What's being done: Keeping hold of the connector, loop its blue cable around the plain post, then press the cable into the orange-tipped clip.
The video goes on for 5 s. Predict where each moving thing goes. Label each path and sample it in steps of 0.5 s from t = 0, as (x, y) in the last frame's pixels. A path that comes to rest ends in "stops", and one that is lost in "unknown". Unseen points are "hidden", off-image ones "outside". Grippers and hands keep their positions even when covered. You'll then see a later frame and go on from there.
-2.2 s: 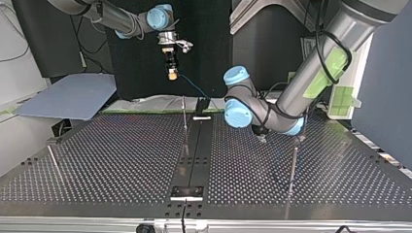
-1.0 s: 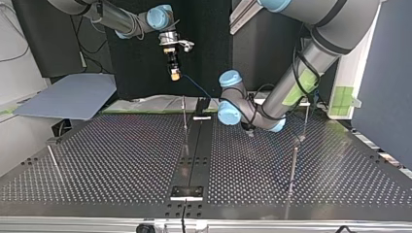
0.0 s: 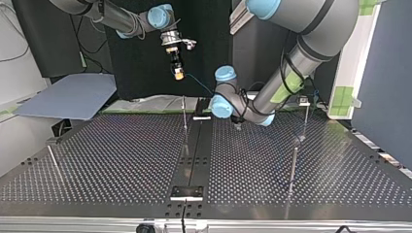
robot's left gripper: (241, 125) (232, 114) (222, 101) (209, 98) (204, 95) (205, 95) (202, 95) (201, 98) (202, 98) (199, 99) (197, 99)
robot's right gripper: (180, 76) (181, 76) (181, 76) (181, 75) (180, 76) (175, 76) (175, 75) (174, 75) (173, 75) (171, 76) (164, 81)

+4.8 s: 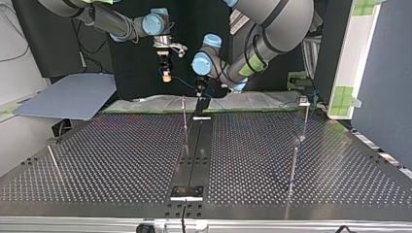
robot's left gripper: (199, 95) (195, 104) (198, 106) (199, 107) (201, 108) (203, 109) (205, 110) (206, 110) (208, 107) (211, 102) (209, 93)
robot's right gripper: (168, 78) (162, 85) (158, 87) (156, 88) (155, 89) (153, 89) (153, 93) (153, 93) (153, 93) (156, 91) (161, 90)

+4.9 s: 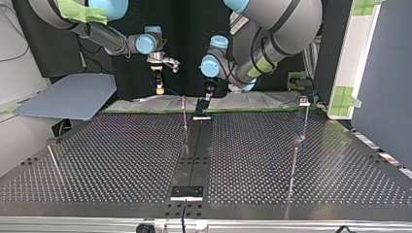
robot's left gripper: (209, 97) (204, 93) (198, 93) (196, 94) (196, 94) (198, 93) (199, 93) (203, 91) (192, 89) (191, 85) (193, 93)
robot's right gripper: (161, 90) (161, 90) (162, 89) (162, 89) (162, 89) (162, 89) (162, 89) (165, 89) (171, 88) (176, 87) (178, 86)

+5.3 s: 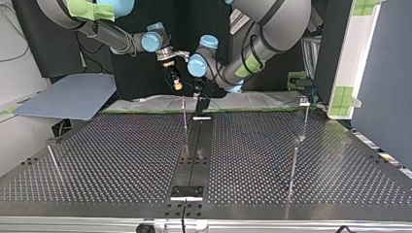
robot's left gripper: (197, 96) (202, 97) (203, 96) (204, 96) (208, 97) (199, 91) (196, 93) (196, 95) (194, 100) (194, 100) (195, 104)
robot's right gripper: (178, 86) (178, 86) (178, 86) (179, 86) (179, 85) (173, 87) (169, 90) (169, 91) (165, 92) (161, 95) (161, 96)

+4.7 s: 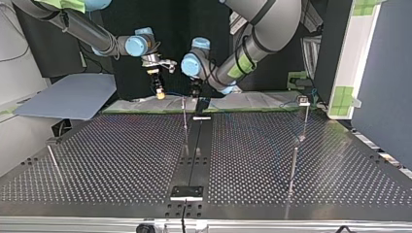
robot's left gripper: (194, 102) (196, 106) (199, 110) (200, 113) (202, 118) (209, 113) (205, 110) (195, 106) (195, 85) (190, 84) (185, 89)
robot's right gripper: (161, 95) (161, 96) (161, 101) (156, 105) (151, 107) stops

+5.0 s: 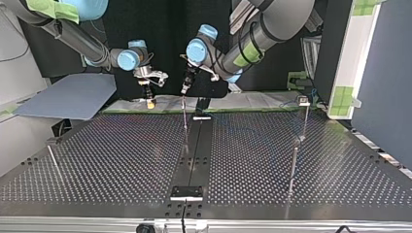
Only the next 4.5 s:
robot's left gripper: (185, 89) (186, 90) (187, 89) (192, 88) (192, 88) (193, 88) (195, 85) (198, 85) (203, 85) (208, 77)

